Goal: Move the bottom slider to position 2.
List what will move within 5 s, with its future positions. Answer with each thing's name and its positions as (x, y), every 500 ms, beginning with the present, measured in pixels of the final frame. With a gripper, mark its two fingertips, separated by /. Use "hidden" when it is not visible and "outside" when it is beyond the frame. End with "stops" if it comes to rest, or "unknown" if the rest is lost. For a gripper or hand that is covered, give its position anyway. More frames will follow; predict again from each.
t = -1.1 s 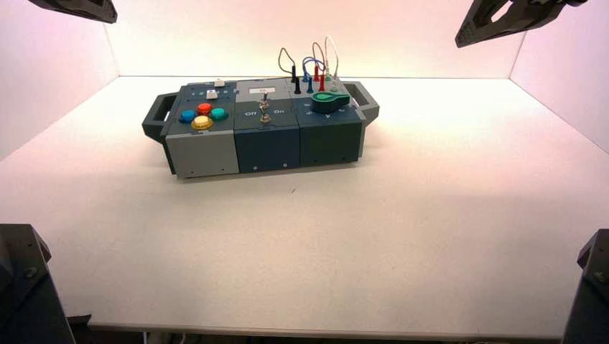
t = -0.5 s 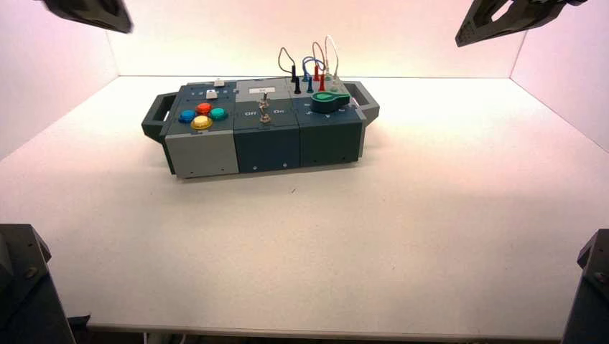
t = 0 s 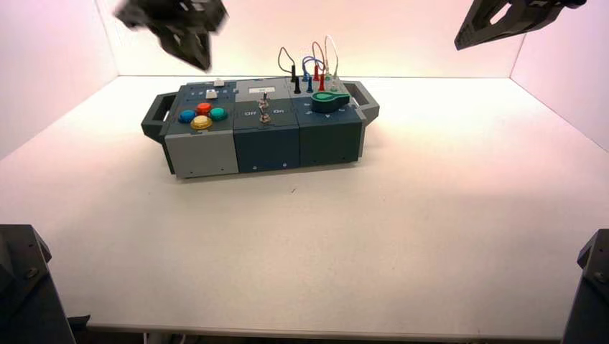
robot's left gripper: (199, 60)/(199, 61) (226, 71)/(226, 71) (223, 82)/(223, 82) (217, 82)/(217, 82) (216, 87)/(216, 87) (209, 88)/(209, 88) (207, 88)/(207, 88) stops
robot's right gripper: (480, 37)/(480, 37) (478, 44)/(478, 44) (475, 51)/(475, 51) stops

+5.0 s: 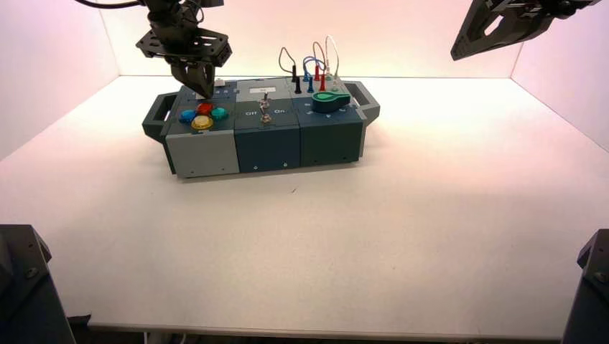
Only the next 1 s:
robot's left gripper: (204, 90)/(204, 90) (205, 91)/(205, 91) (242, 87)/(243, 87)

